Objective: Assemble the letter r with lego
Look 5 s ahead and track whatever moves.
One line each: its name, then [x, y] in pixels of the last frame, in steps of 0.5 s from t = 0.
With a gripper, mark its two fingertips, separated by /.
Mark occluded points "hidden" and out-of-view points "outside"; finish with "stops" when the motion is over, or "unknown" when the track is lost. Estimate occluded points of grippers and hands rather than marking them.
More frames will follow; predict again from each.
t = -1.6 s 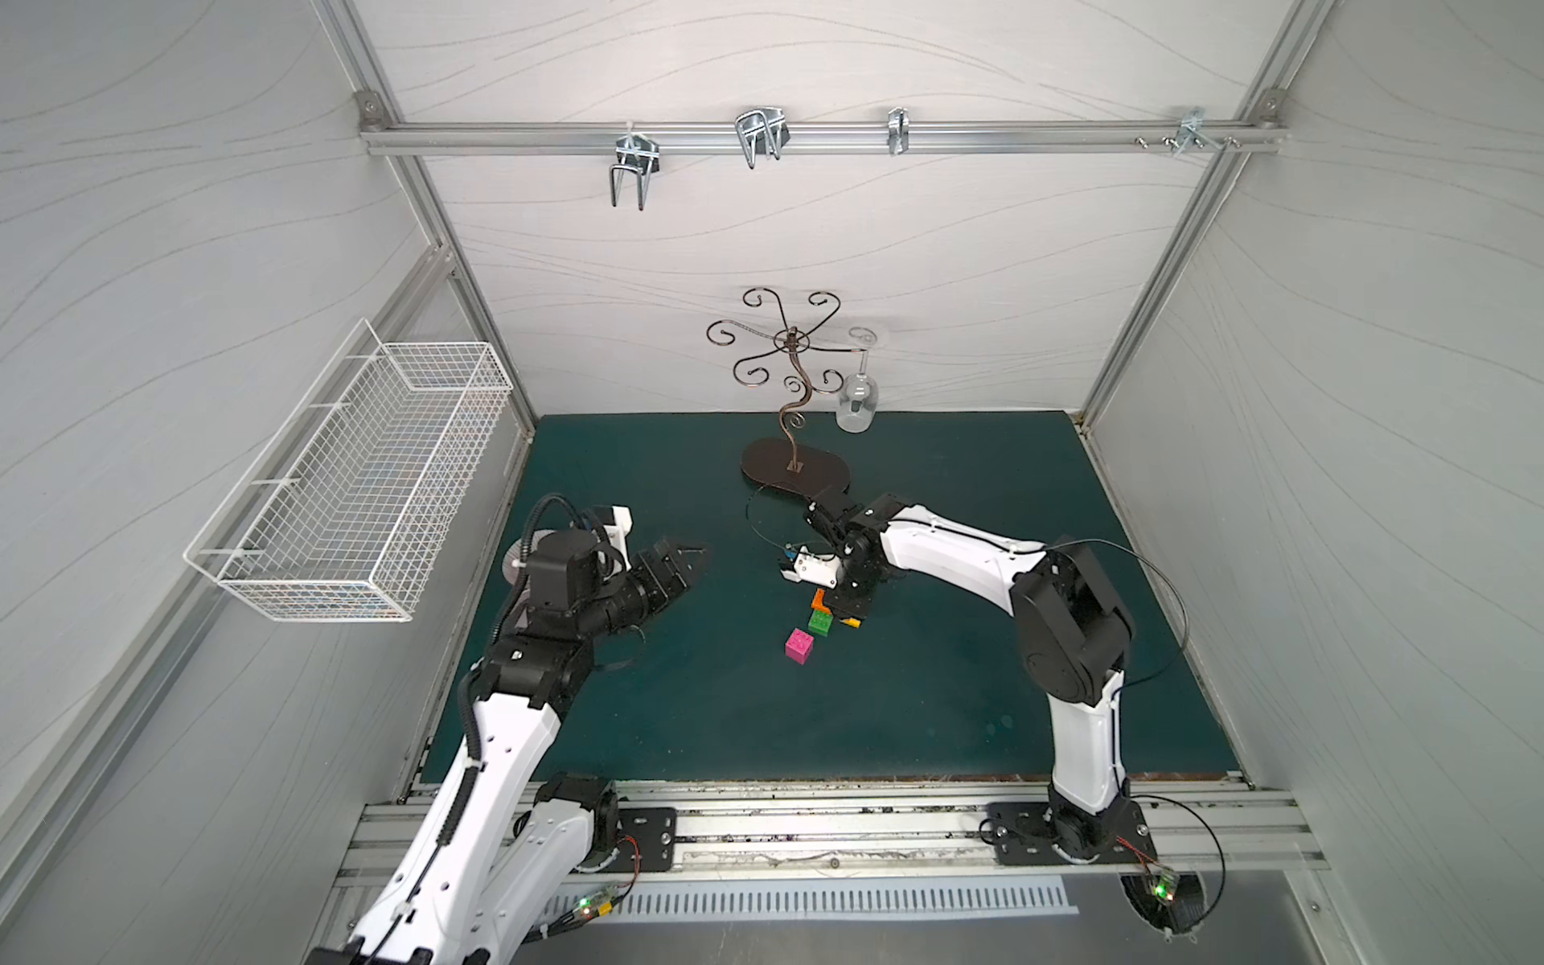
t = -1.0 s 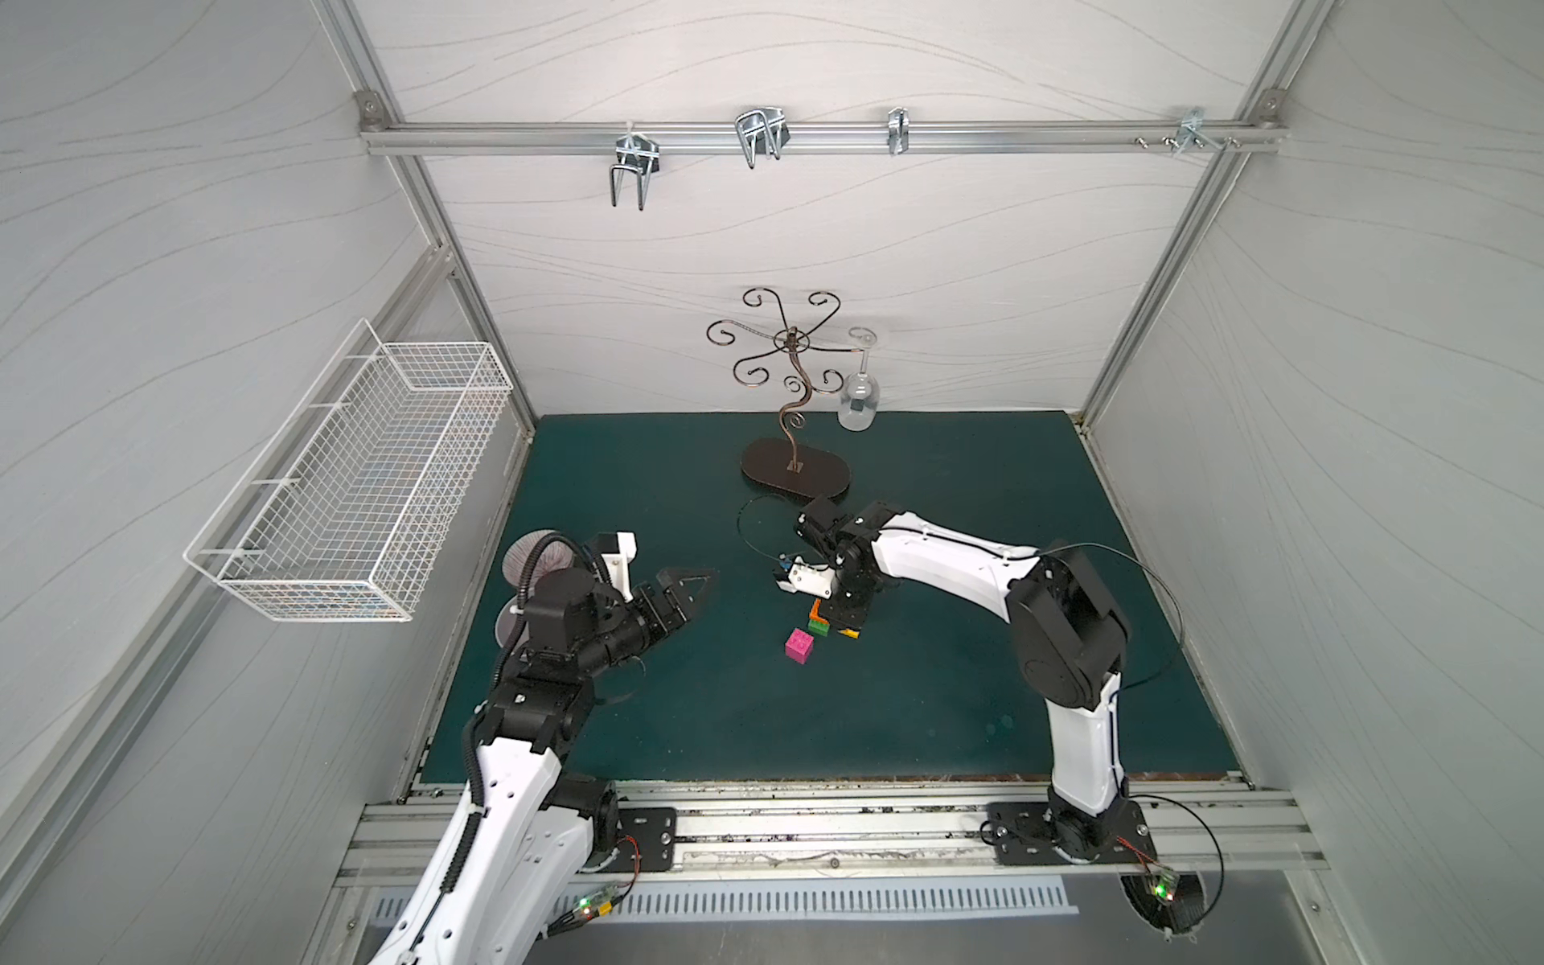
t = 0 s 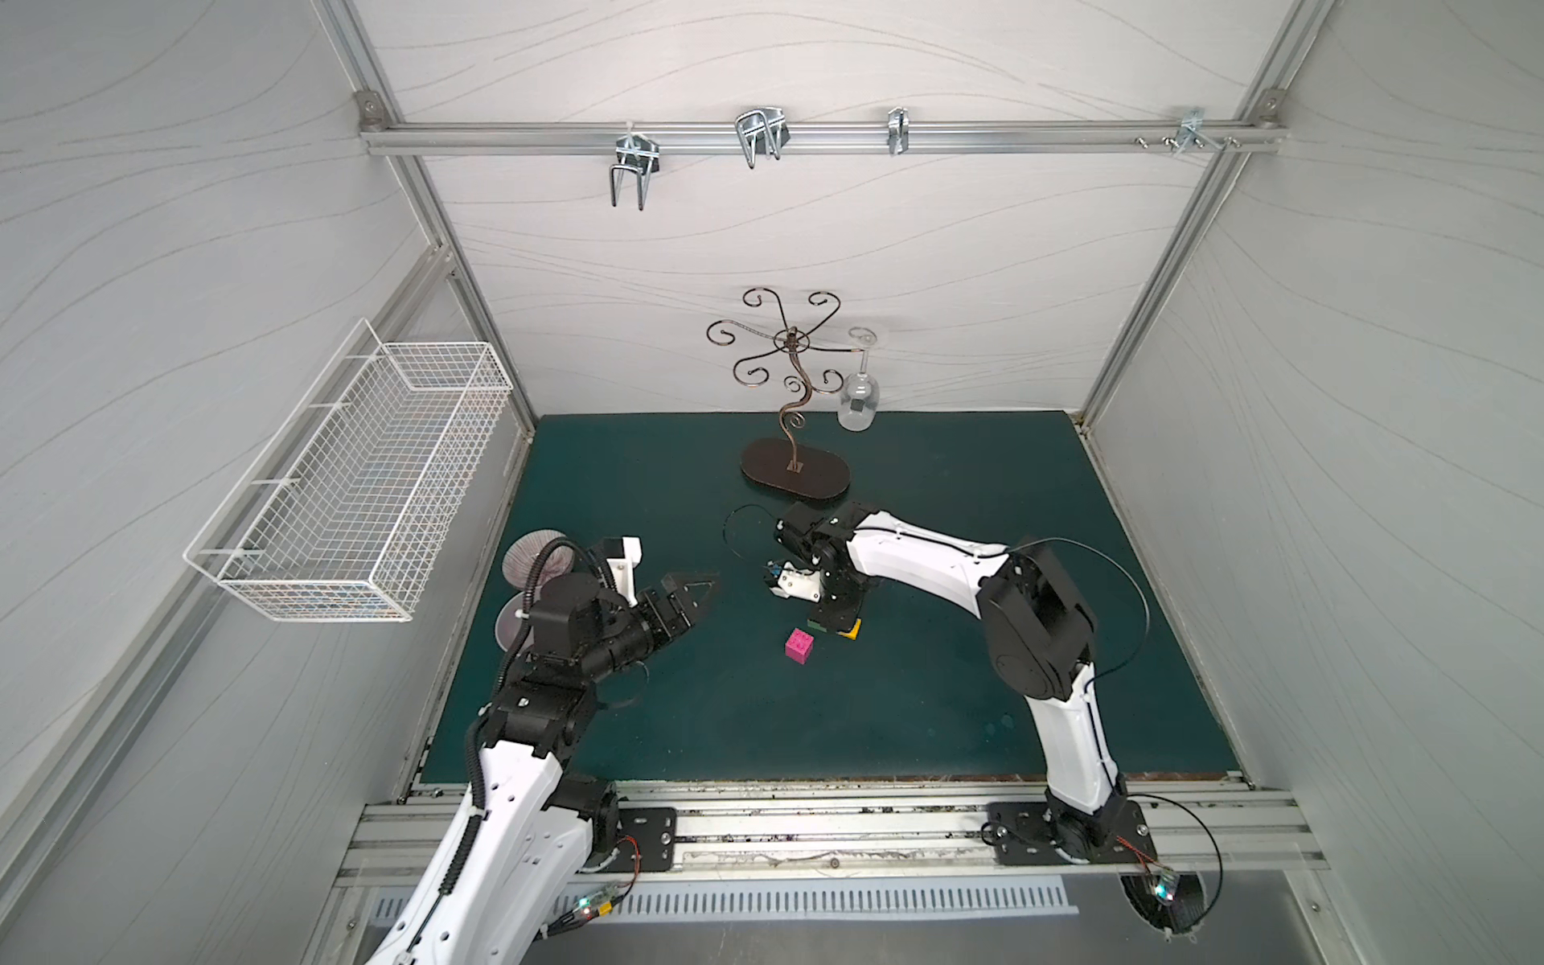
left gripper: [717, 586]/[697, 577] [717, 594]/[698, 584] [716, 601]/[699, 591] [714, 604]/[697, 595] [712, 608]/[695, 598] [712, 608]/[695, 599] [712, 608]/[695, 601] [711, 611]/[694, 601] [707, 616]/[687, 606] stops
right gripper: [827, 630]/[839, 615] [825, 625]/[838, 615] [823, 620]/[837, 615] [820, 617]/[835, 613] [818, 613]/[833, 611] [816, 616]/[830, 613] [813, 618]/[828, 613] [815, 592]/[836, 592] [836, 641]/[855, 631] [820, 630]/[837, 613] [820, 632]/[837, 615]

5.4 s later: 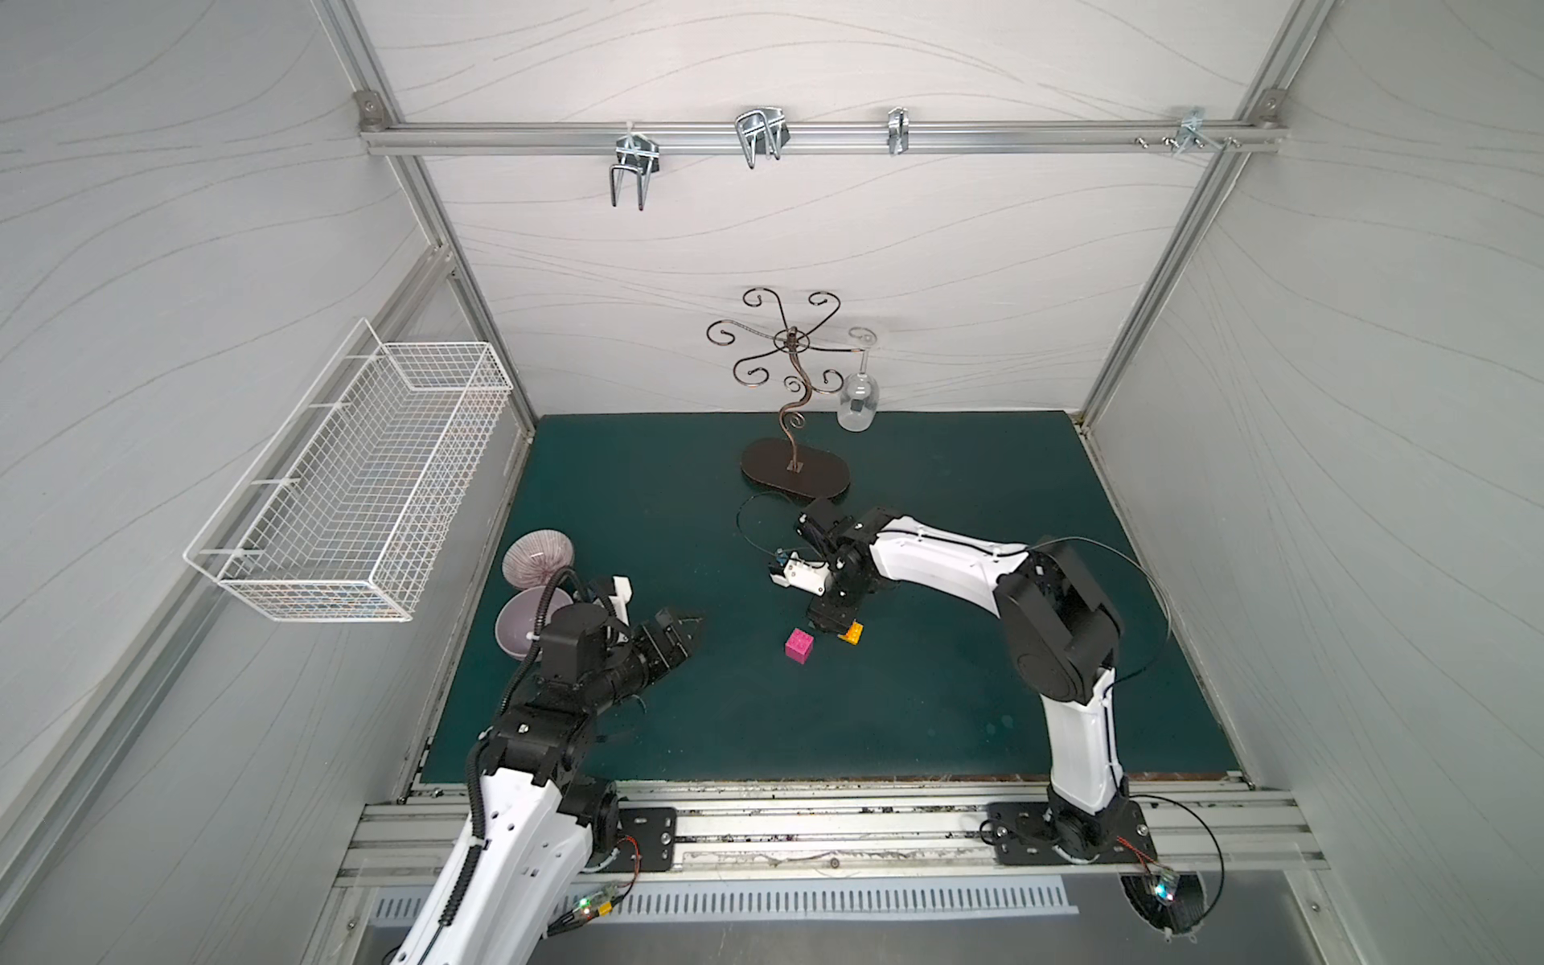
left gripper: [704, 622]/[685, 613] [704, 622]/[685, 613] [705, 628]/[686, 617] [709, 654]/[690, 637] [704, 661]/[685, 647] stops

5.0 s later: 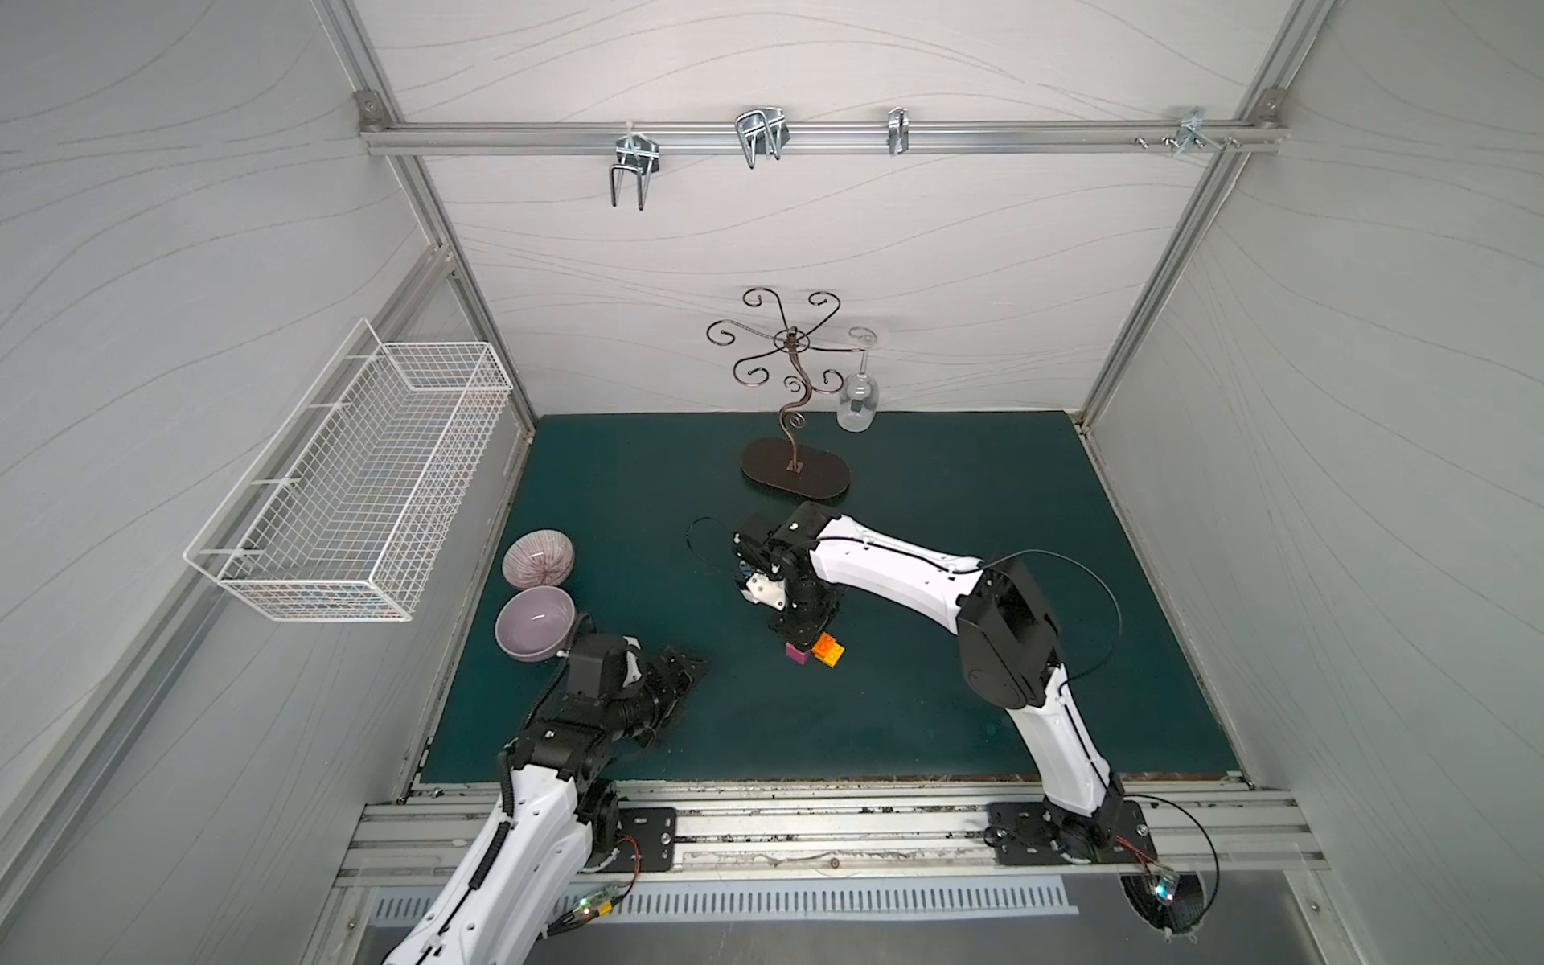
orange and yellow lego piece: [820, 642] [820, 642] [820, 642] [820, 640] [818, 642] [818, 644] [818, 644] [835, 658] stops
left gripper: [702, 668]/[685, 654] [702, 668]/[685, 654] [704, 666]/[688, 651] [696, 638]/[677, 626] [690, 618]/[671, 608] stops
right gripper: [801, 649]/[820, 630] [801, 649]/[820, 630] [801, 649]/[820, 630] [801, 647]/[820, 627] [799, 647]/[818, 627] [796, 656]/[820, 634] [796, 651]/[818, 632] [787, 644]/[811, 627] [823, 614]/[846, 606] [837, 629]/[859, 619] [815, 685]/[839, 661]

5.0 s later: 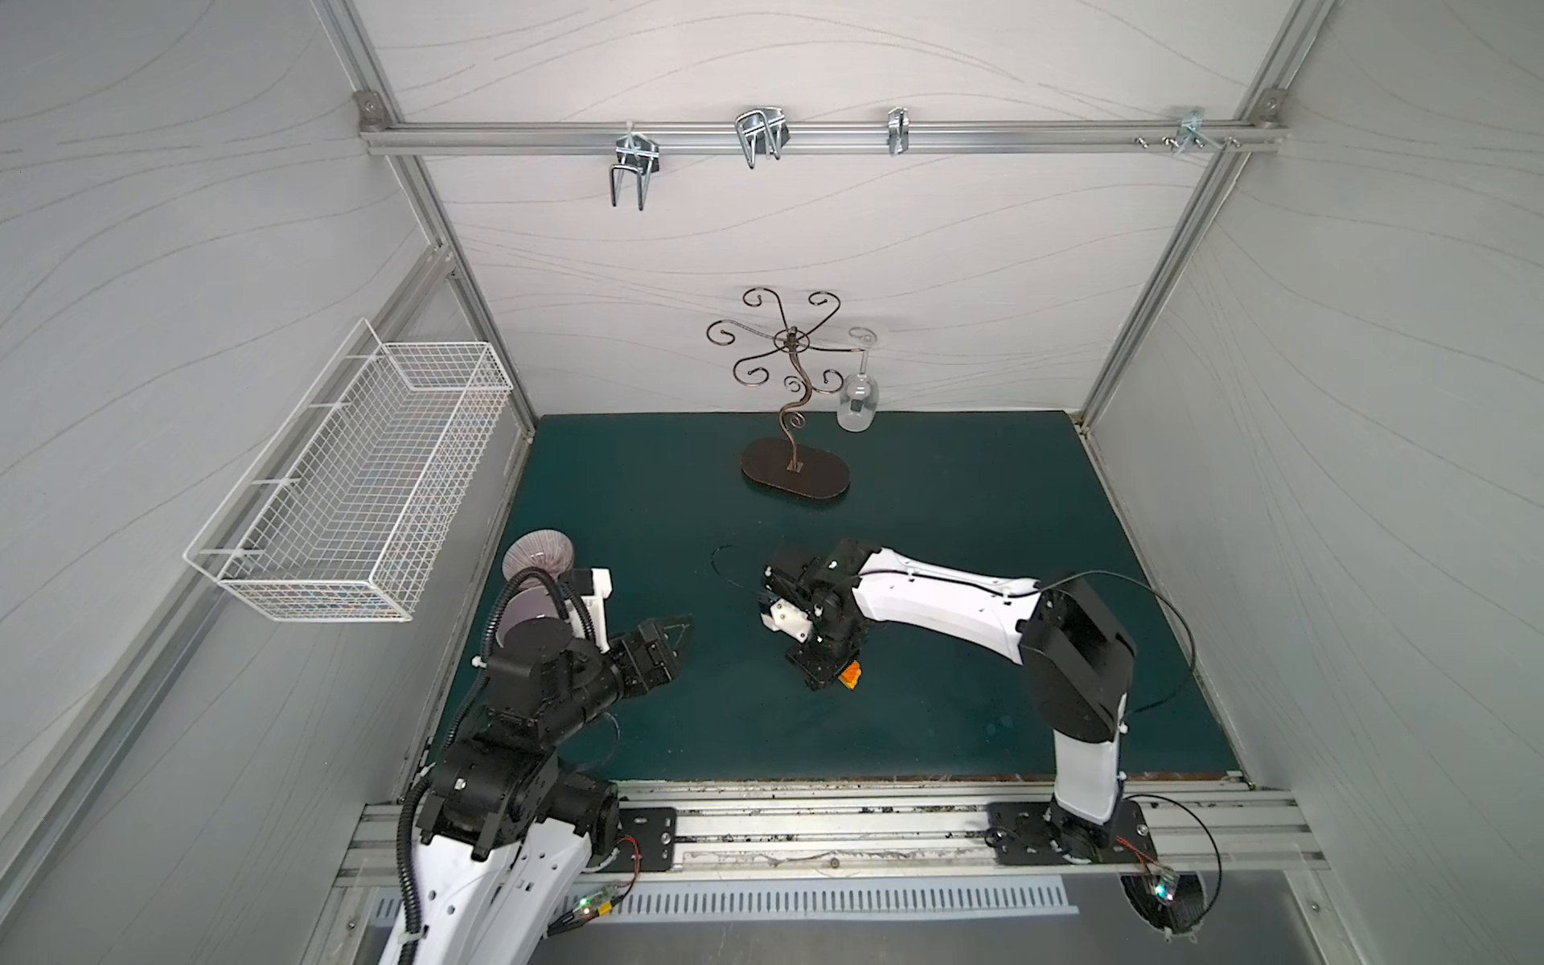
orange and yellow lego piece: [842, 666] [866, 634] [866, 634] [866, 634] [866, 634] [866, 634] [855, 638] stops
left gripper: [692, 625]/[673, 615] [692, 627]/[673, 618] [700, 618]/[680, 608] [733, 608]/[724, 591] [763, 617]/[772, 596] [793, 618]/[809, 600] [806, 627]/[825, 606] [793, 614]/[812, 594] [773, 657]/[795, 636] [787, 648]/[806, 624] [789, 646]/[809, 622]
right gripper: [815, 685]/[839, 661] [849, 613]/[871, 603] [917, 545]/[929, 521] [912, 569]/[931, 557] [883, 602]/[900, 593] [869, 615]/[886, 608] [861, 619]/[878, 612] [859, 620]/[876, 613] stops

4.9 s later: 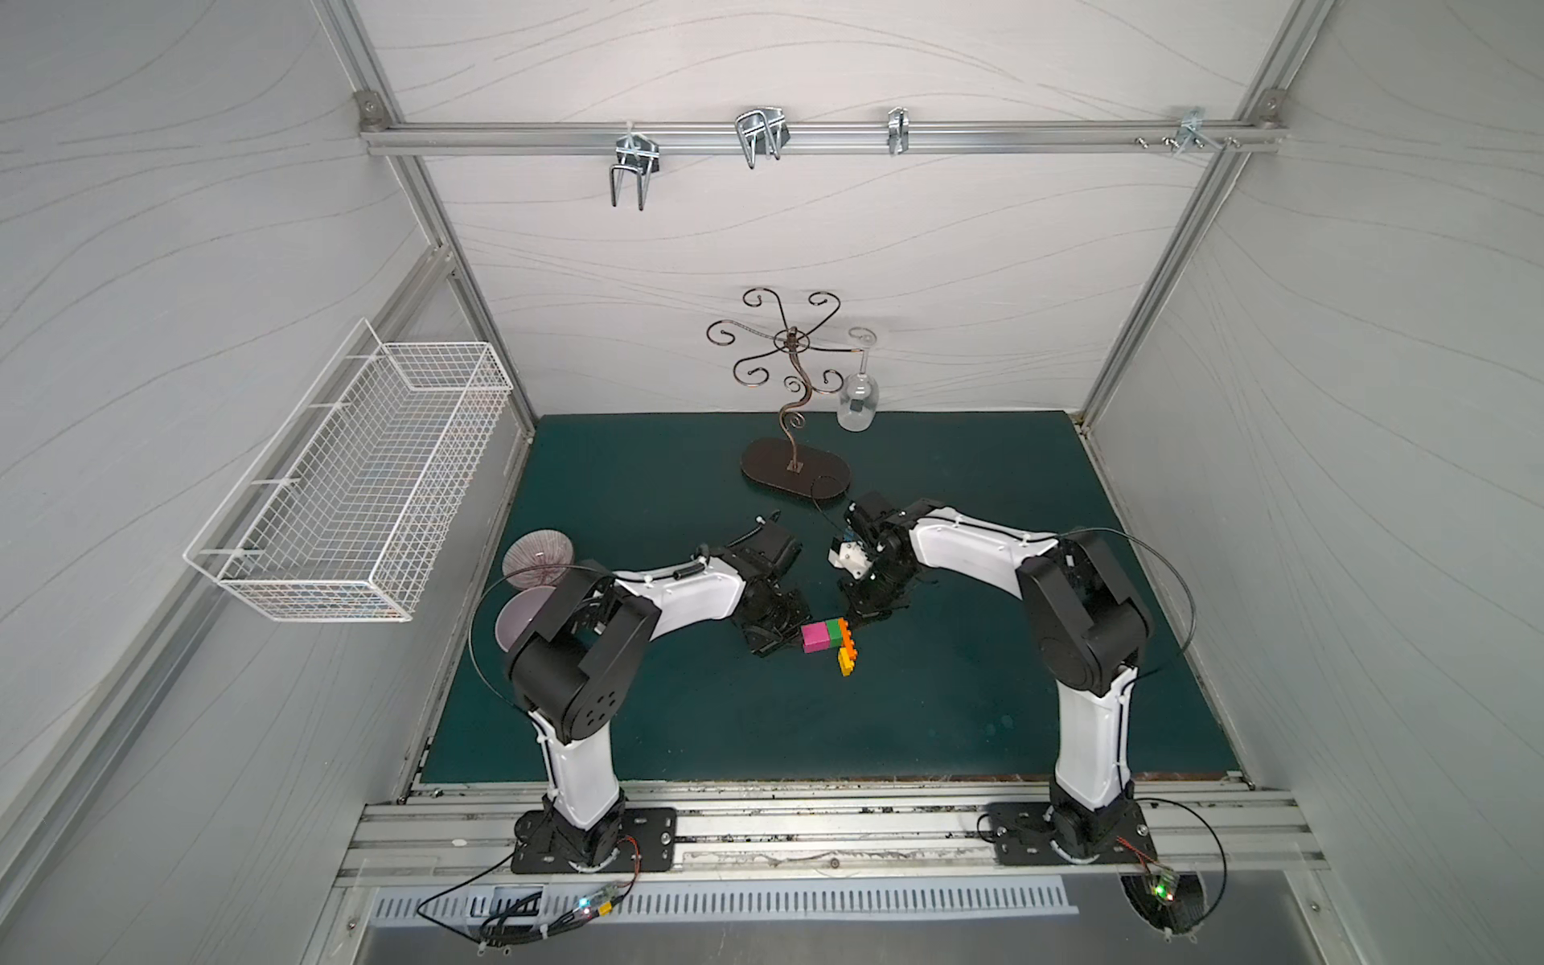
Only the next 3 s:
orange and yellow lego piece: [847, 647] [848, 647] [854, 633] [849, 564] [847, 550] stops
green lego brick: [835, 632] [836, 632] [841, 619] [848, 571] stops
pink lego brick: [815, 637] [818, 637] [825, 626] [834, 580] stops
left gripper: [789, 647]/[808, 622] [792, 645]/[811, 622] [806, 637]/[815, 614] [750, 583]/[746, 559] [687, 589]/[675, 561] [645, 595]/[622, 574] [656, 582]/[634, 563]
right gripper: [847, 622]/[866, 615] [848, 622]/[867, 615] [855, 608]/[873, 602] [915, 530]/[930, 513] [973, 554]/[976, 529] [984, 586]/[984, 559] [967, 572]/[965, 543]

